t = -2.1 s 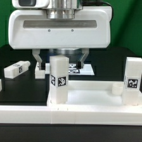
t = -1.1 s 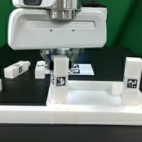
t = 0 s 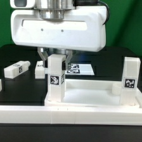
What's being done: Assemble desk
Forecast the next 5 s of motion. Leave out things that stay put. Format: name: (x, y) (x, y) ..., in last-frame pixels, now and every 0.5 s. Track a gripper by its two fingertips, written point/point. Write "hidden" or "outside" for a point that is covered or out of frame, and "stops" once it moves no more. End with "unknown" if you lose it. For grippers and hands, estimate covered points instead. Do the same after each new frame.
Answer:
gripper: (50, 68)/(63, 69) (47, 67)/(64, 70) (48, 57)/(73, 60) (63, 48)/(87, 50) (63, 48)/(87, 51) (73, 53)/(94, 56) (76, 54)/(91, 58) (82, 55)/(89, 61) (81, 62)/(86, 70) (80, 70)/(84, 79) (78, 78)/(82, 88)

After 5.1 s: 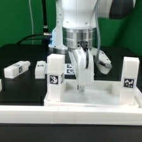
white desk top: (92, 97) (92, 97) (92, 96) (91, 95) (87, 91) (84, 89) (82, 87) (89, 86) (89, 85) (89, 85) (85, 84)
white desk leg: (56, 78) (56, 78) (57, 79) (59, 80) (62, 79) (68, 79) (88, 77) (109, 74) (114, 70) (119, 67) (117, 64)
white desk leg: (129, 81) (129, 81) (130, 80) (130, 78) (126, 73) (123, 70) (116, 63) (109, 59) (96, 57) hidden hidden
gripper: (77, 79)/(81, 90) (77, 82)/(80, 90) (78, 85)/(79, 87) (74, 84)/(75, 86) (65, 81)/(67, 82) (60, 81)/(62, 82) (56, 81)/(59, 82) (61, 84)/(64, 84) (61, 86)/(64, 86) (67, 88)/(70, 87) (66, 88)/(68, 88)

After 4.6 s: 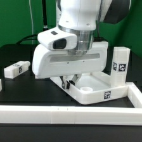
white desk top: (89, 85) (84, 84) (70, 83) (70, 85) (75, 88) (86, 93) (90, 95) stops
white desk leg: (120, 67) (117, 63) (102, 60) hidden hidden hidden hidden hidden hidden (117, 65) (117, 65)
white desk leg: hidden hidden (49, 55) (46, 57) (46, 59) (55, 62) (59, 64) stops
gripper: (67, 88)/(70, 88) (69, 89)/(71, 88) (74, 91)/(74, 90) (81, 94)/(81, 93) (81, 94)/(81, 93) (99, 103)/(99, 102) (103, 106)/(102, 104) (100, 103)/(97, 90) (81, 77)/(82, 66) (78, 76)/(80, 65) (62, 74)/(77, 67)

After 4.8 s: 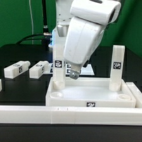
gripper: (74, 76)/(82, 67) (57, 73)/(77, 68) (43, 69)/(71, 69) (21, 67)/(50, 67) (4, 68)/(32, 68) (4, 70)/(31, 69) (2, 67)/(25, 67) (3, 67)/(25, 67) (7, 65)/(27, 65) (15, 66)/(33, 66) (20, 64)/(39, 64)

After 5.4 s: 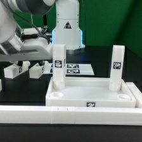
white desk leg: (39, 69) (39, 69) (39, 69) (39, 69) (39, 69) (39, 69) (39, 69) (38, 67) (35, 58) (31, 57) (25, 60)
gripper: (22, 65)/(40, 64) (23, 66)/(41, 65) (24, 65)/(42, 66) (26, 65)/(43, 65) (26, 68)/(43, 68) (27, 69)/(44, 70) (31, 70)/(39, 70) (29, 68)/(37, 68) (27, 59)/(36, 58) (23, 57)/(32, 56) (16, 54)/(26, 53)

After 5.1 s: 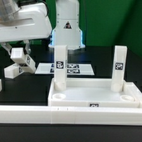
white desk leg: (23, 60) (20, 57) (20, 54) (33, 53) (38, 54) (60, 55) (83, 57) (99, 59) (128, 61) (131, 65) (132, 68)
gripper: (15, 55)/(25, 54) (15, 42)/(26, 42) (13, 42)/(25, 42) (24, 40)/(37, 40) (32, 37)/(45, 37) (42, 38)/(56, 38) (82, 41)/(96, 40) (88, 42)/(103, 42) (122, 45)/(135, 44) (125, 49)/(138, 48) (126, 52)/(139, 52)

